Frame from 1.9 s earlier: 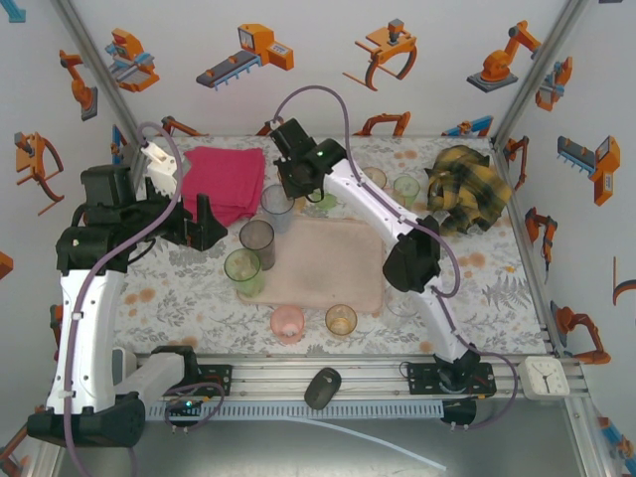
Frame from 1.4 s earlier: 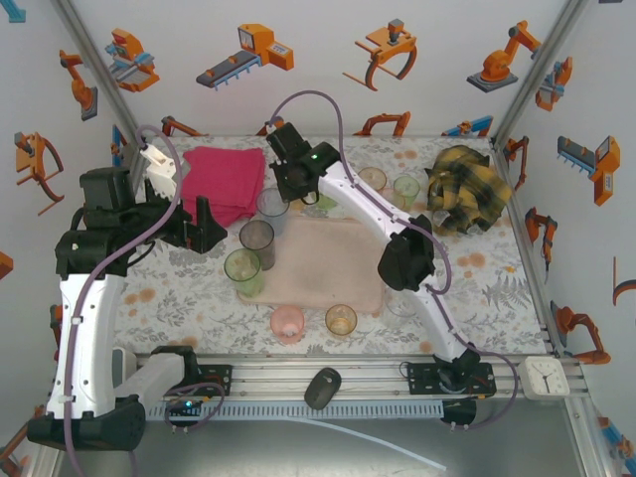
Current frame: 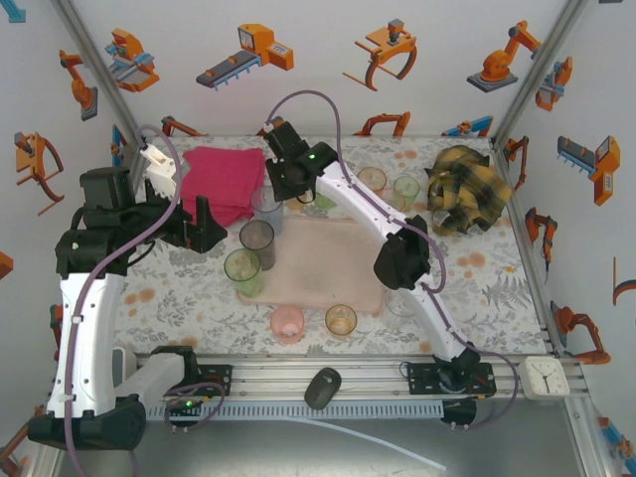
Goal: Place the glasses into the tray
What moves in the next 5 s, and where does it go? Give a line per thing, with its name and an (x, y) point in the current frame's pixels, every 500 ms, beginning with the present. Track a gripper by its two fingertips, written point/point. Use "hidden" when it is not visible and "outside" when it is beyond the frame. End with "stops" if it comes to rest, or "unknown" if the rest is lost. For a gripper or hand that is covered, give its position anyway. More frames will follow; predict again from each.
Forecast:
robot's left gripper: (192, 200)/(226, 214) (187, 200)/(222, 215) (183, 208)/(218, 226) (187, 224)/(221, 243) (188, 227)/(222, 245) (187, 227)/(221, 243) (188, 222)/(222, 235) (184, 206)/(218, 220) stops
robot's right gripper: (275, 184)/(285, 181) (273, 182)/(285, 179) (290, 168)/(302, 164) (361, 214)/(374, 211) (425, 253)/(440, 253) (426, 266)/(443, 266) (420, 277)/(436, 278) (416, 283)/(432, 285) (416, 284)/(428, 285) stops

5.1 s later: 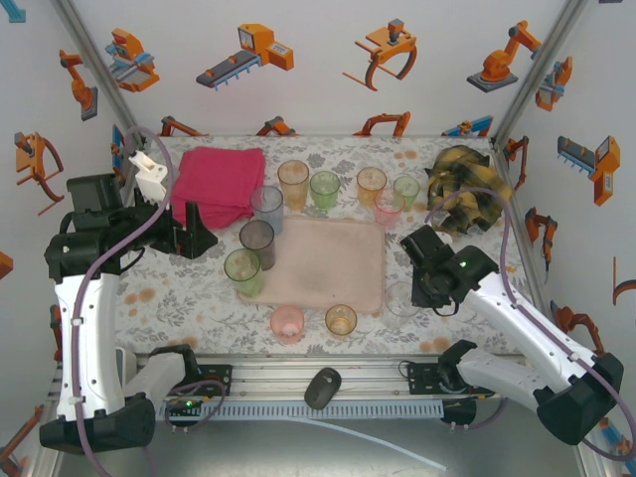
tall clear glass: (400, 304) (400, 304) (400, 303) (400, 297) (400, 279) (380, 250) (340, 248) (305, 263) (289, 270) (283, 275) (285, 277)
robot's right gripper: (420, 286)/(427, 286) (422, 286)/(425, 286) (424, 285)/(424, 285) (425, 280)/(425, 280) (427, 261)/(427, 261) (405, 231)/(405, 231) (358, 220)/(358, 220) (317, 237)/(317, 237) (301, 241)/(301, 241) (295, 247)/(295, 247) (296, 252)/(296, 252)

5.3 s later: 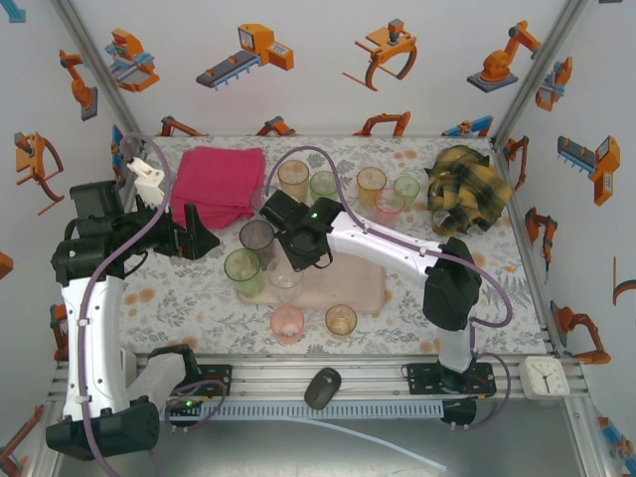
robot's right gripper: (295, 252)/(297, 251) (292, 253)/(299, 250) (290, 253)/(302, 248) (290, 245)/(304, 239) (307, 205)/(323, 199) (316, 168)/(332, 165) (299, 162)/(313, 159) (304, 149)/(318, 147) (300, 156)/(313, 154) (298, 153)/(307, 152) (300, 158)/(306, 156)

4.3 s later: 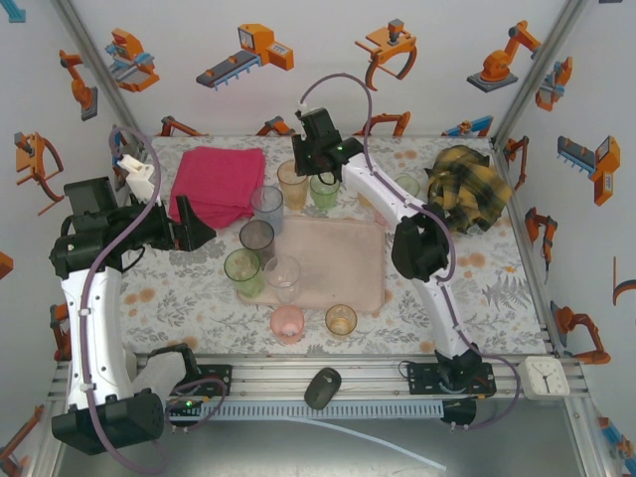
tall amber glass: (293, 184) (294, 183) (295, 182) (296, 179) (298, 166) (304, 148) (313, 161) (323, 195) (334, 229) (324, 229) (314, 229)
robot's right gripper: (298, 155)/(309, 153) (299, 157)/(307, 155) (303, 156)/(305, 155) (310, 151)/(310, 151) (318, 140)/(318, 140) (323, 117)/(323, 117) (341, 119)/(341, 119) (344, 170)/(344, 170) (351, 198)/(351, 198) (342, 200)/(342, 200) (330, 200)/(330, 200)

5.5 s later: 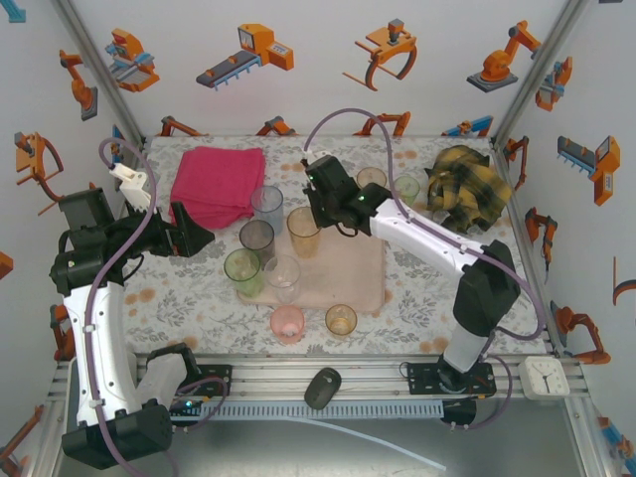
tall amber glass: (304, 232) (296, 234) (296, 235) (296, 236) stops
robot's right gripper: (317, 200)/(317, 200) (308, 202)/(309, 202) (308, 203)/(308, 203) (308, 205)/(308, 205) (307, 208)/(309, 208) (306, 208)/(309, 207) (305, 210)/(311, 208) stops

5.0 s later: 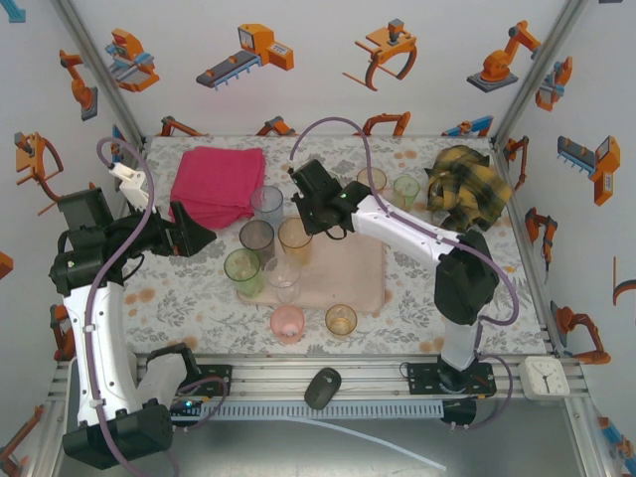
robot's right gripper: (304, 213)/(309, 212) (302, 217)/(309, 214) (299, 218)/(311, 214) (300, 213)/(313, 208) (302, 197)/(317, 191) (340, 168)/(357, 166) (338, 168)/(353, 168) (333, 162)/(347, 162) (334, 169)/(346, 169) (338, 171)/(346, 171) (341, 173)/(345, 173)

